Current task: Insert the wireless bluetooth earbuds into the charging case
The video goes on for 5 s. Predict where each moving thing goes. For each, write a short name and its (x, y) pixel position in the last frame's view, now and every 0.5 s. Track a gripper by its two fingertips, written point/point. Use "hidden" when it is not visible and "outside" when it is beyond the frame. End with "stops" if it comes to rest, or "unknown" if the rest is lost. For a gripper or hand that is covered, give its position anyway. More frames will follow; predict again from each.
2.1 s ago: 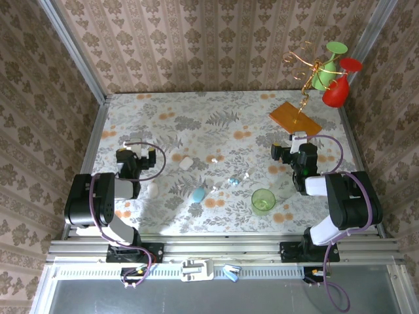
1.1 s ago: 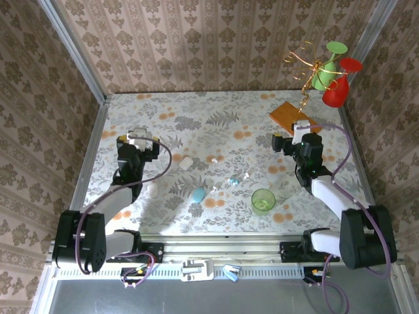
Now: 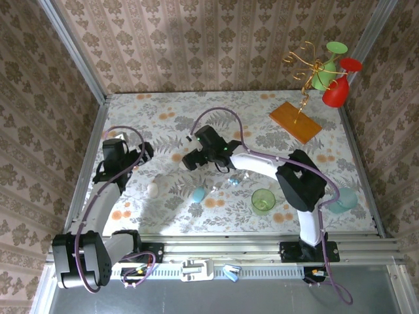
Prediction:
white charging case: (187, 163) hidden hidden hidden (196, 145) (198, 145) (199, 145) (199, 147) (200, 149) (203, 150) (206, 152)
robot's left gripper: (127, 156)/(147, 147) (128, 158)/(148, 149) (129, 159)/(148, 150) (135, 158)/(154, 150) (175, 144)/(188, 145) (191, 142)/(197, 142) (194, 143)/(199, 143) (197, 143)/(199, 143) (199, 154)/(201, 157) (206, 158)/(207, 161) (207, 149)/(209, 160)
robot's right gripper: (187, 159)/(205, 146) (183, 168)/(197, 154) (183, 171)/(192, 161) (191, 171)/(199, 162) (196, 154)/(204, 144) (194, 153)/(201, 143) (195, 148)/(202, 139) (195, 153)/(206, 135) (214, 156)/(218, 140) (212, 161)/(212, 154) (213, 156)/(213, 154)

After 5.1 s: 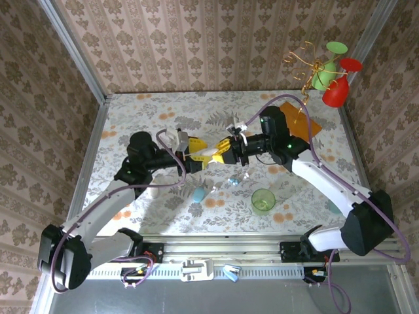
white charging case: (207, 152) (210, 142) (210, 142) (210, 142) (211, 143) (211, 144) (206, 133) (190, 127) (180, 124) (174, 122) (172, 123)
robot's left gripper: (207, 146)/(210, 158) (210, 145)/(211, 152) (210, 145)/(211, 152) (210, 146)/(211, 150) (211, 147)/(212, 151) (212, 150)/(212, 154) (205, 138)/(207, 142) (191, 127)/(194, 130) (179, 125)/(182, 128) (171, 123)/(175, 126) (171, 124)/(175, 126)
robot's right gripper: (214, 155)/(214, 152) (215, 145)/(215, 142) (215, 144)/(215, 141) (215, 145)/(215, 142) (215, 146)/(216, 136) (215, 142)/(219, 127) (226, 126)/(239, 110) (239, 129)/(257, 130) (220, 149)/(238, 150) (212, 173)/(226, 174) (211, 184)/(221, 185)

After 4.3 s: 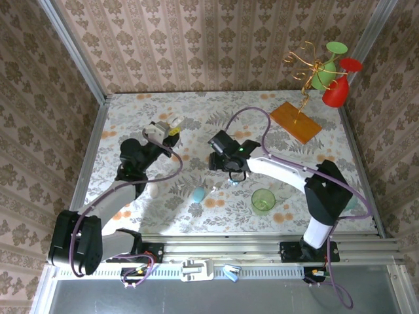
robot's right gripper: (215, 163)/(230, 164) (210, 181)/(221, 183) (212, 186)/(219, 188) (215, 186)/(219, 186) (216, 183)/(226, 181) (216, 186)/(227, 186) (221, 189)/(228, 189) (216, 182)/(228, 181) (215, 183)/(226, 182) (216, 186)/(224, 184) (217, 186)/(222, 185)

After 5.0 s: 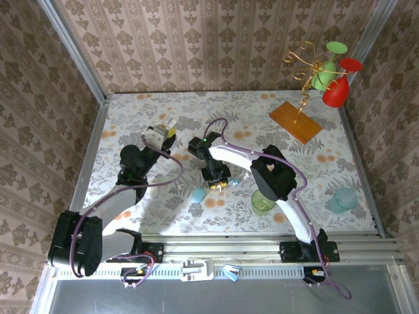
white charging case: (170, 124) (173, 124) (183, 129) (194, 134) (204, 138) stops
white earbud: (220, 187) (220, 181) hidden hidden (210, 144) hidden hidden hidden hidden (208, 139) hidden
robot's left gripper: (169, 125)/(173, 127) (172, 126)/(176, 129) (182, 132)/(185, 134) (198, 140)/(201, 144) (204, 143)/(205, 147) stops
robot's right gripper: (217, 186)/(222, 185) (216, 179)/(221, 177) (220, 152)/(225, 150) (212, 137)/(217, 135) (210, 139)/(214, 136) (207, 137)/(211, 135) (207, 139)/(212, 136) (205, 140)/(217, 132) (210, 135)/(222, 130) (210, 135)/(222, 131) (206, 136)/(211, 134)

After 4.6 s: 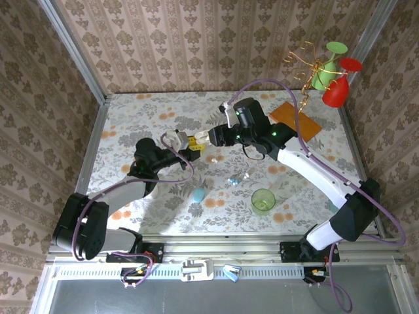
robot's right gripper: (210, 134)/(221, 131) (206, 137)/(211, 135) (208, 135)/(213, 133) (209, 136)/(216, 134) (207, 137)/(215, 135) (210, 138)/(213, 137) (212, 140)/(221, 137) (207, 141)/(218, 139) (211, 141)/(214, 141) (217, 138)/(217, 138) (210, 141)/(219, 139)

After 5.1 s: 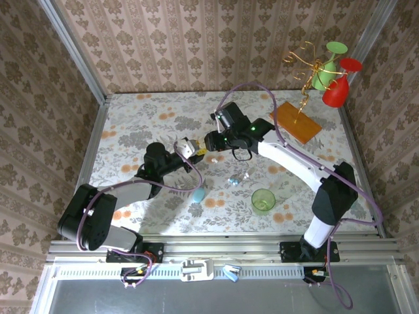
white charging case: (204, 143) (204, 144) (205, 145) (205, 145) (205, 146) (205, 147) (203, 145) (199, 143) (188, 140) (174, 137) (162, 135)
robot's left gripper: (204, 145)/(206, 148) (204, 146)/(206, 149) (204, 146)/(206, 150) (205, 147)/(207, 151) (204, 148)/(206, 152) (204, 148)/(206, 152) (204, 148)/(206, 151) (196, 147)/(199, 150) (187, 142)/(190, 145) (169, 136)/(172, 137) (161, 135)/(164, 136)
robot's right gripper: (209, 143)/(218, 141) (211, 143)/(214, 142) (214, 140)/(214, 140) (210, 142)/(218, 140) (212, 143)/(212, 143) (212, 143)/(212, 143) (217, 141)/(217, 141) (226, 158)/(226, 158) (220, 165)/(228, 164) (206, 159)/(219, 157) (206, 162)/(219, 159)

